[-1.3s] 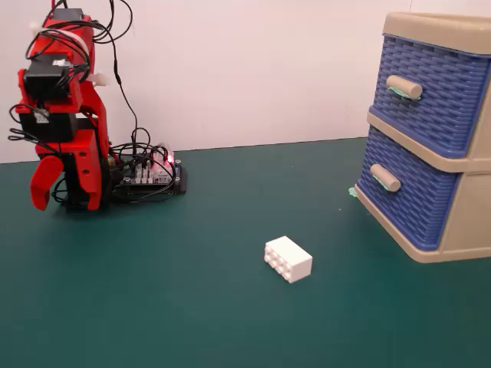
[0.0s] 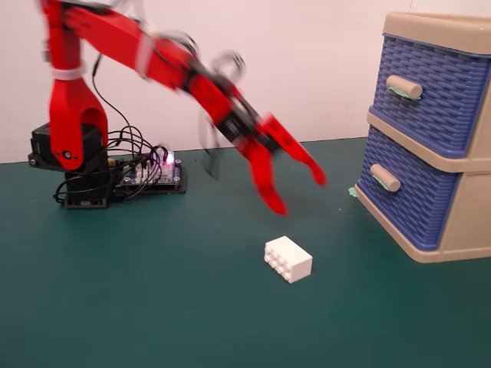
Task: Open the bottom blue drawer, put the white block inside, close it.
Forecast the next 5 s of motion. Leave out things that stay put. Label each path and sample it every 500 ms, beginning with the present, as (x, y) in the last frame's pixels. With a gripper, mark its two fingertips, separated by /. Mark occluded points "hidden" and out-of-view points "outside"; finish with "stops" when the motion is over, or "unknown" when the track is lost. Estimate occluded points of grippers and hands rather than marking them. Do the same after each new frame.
white block: (288, 259) (288, 259) (288, 259) (288, 259) (288, 259) (288, 259) (288, 259) (288, 259) (288, 259) (286, 257) (254, 190)
blue drawer with beige handle: (451, 182) (451, 182) (451, 182) (445, 182) (374, 187) stops
gripper: (302, 211)/(326, 186) (379, 201)/(386, 168) (403, 196)/(407, 165) (403, 186)/(406, 179) (308, 178)/(311, 173) (255, 158)/(279, 133) (289, 232)/(318, 214) (279, 266)/(308, 250) (283, 277)/(312, 261) (298, 280)/(319, 268) (260, 222)/(280, 214)

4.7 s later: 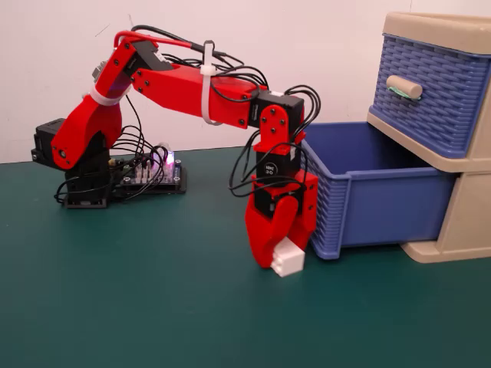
white block: (284, 255) (256, 158) (318, 108) (341, 123) hidden hidden hidden hidden hidden hidden hidden
blue drawer with beige handle: (370, 188) (370, 188) (370, 188) (370, 188) (370, 188) (370, 188) (394, 186) (432, 183) (440, 183) (447, 182) (451, 182)
gripper: (291, 274)/(306, 266) (262, 131)/(283, 120) (330, 111)/(345, 100) (356, 129)/(370, 117) (331, 107)/(358, 83) (253, 135)/(287, 123) (304, 184)/(333, 172) (386, 182)/(407, 159) (319, 146)/(354, 124) outside (40, 206)/(74, 203)

